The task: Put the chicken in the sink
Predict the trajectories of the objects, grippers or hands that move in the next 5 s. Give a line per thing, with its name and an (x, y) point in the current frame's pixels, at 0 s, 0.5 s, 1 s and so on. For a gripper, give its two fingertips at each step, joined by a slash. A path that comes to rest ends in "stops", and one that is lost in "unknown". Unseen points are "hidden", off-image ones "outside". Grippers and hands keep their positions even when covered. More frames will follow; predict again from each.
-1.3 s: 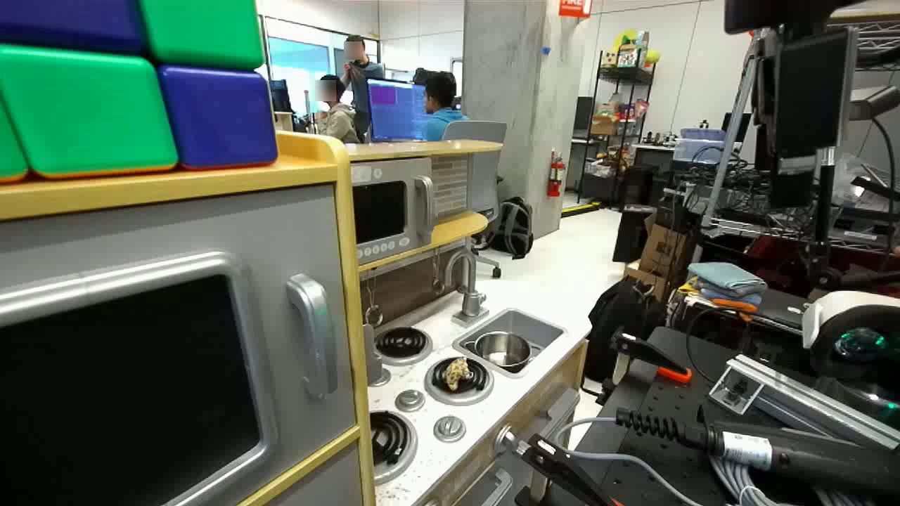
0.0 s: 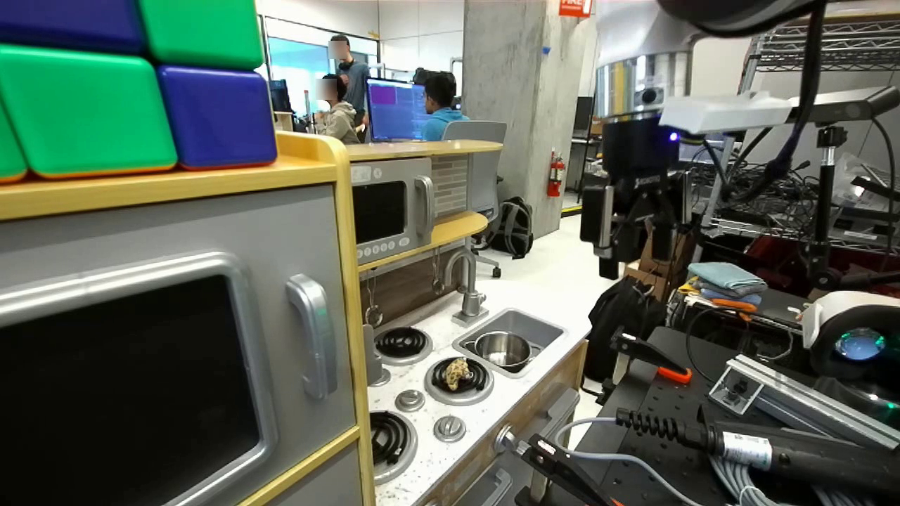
tan toy chicken piece: (456, 372) (456, 372) (456, 372) (456, 372) (456, 372) (456, 372) (457, 371) (469, 358) (510, 332) (506, 344) (502, 355)
gripper: (660, 258)/(613, 276) (636, 277)/(585, 292) (586, 304)/(531, 310) (536, 354)/(484, 353) (502, 366)/(455, 361) (481, 377)/(437, 372) (463, 379)/(443, 377) (468, 358)/(462, 357) (511, 333)/(506, 332) (511, 331)/(491, 323) (511, 297)/(470, 283)

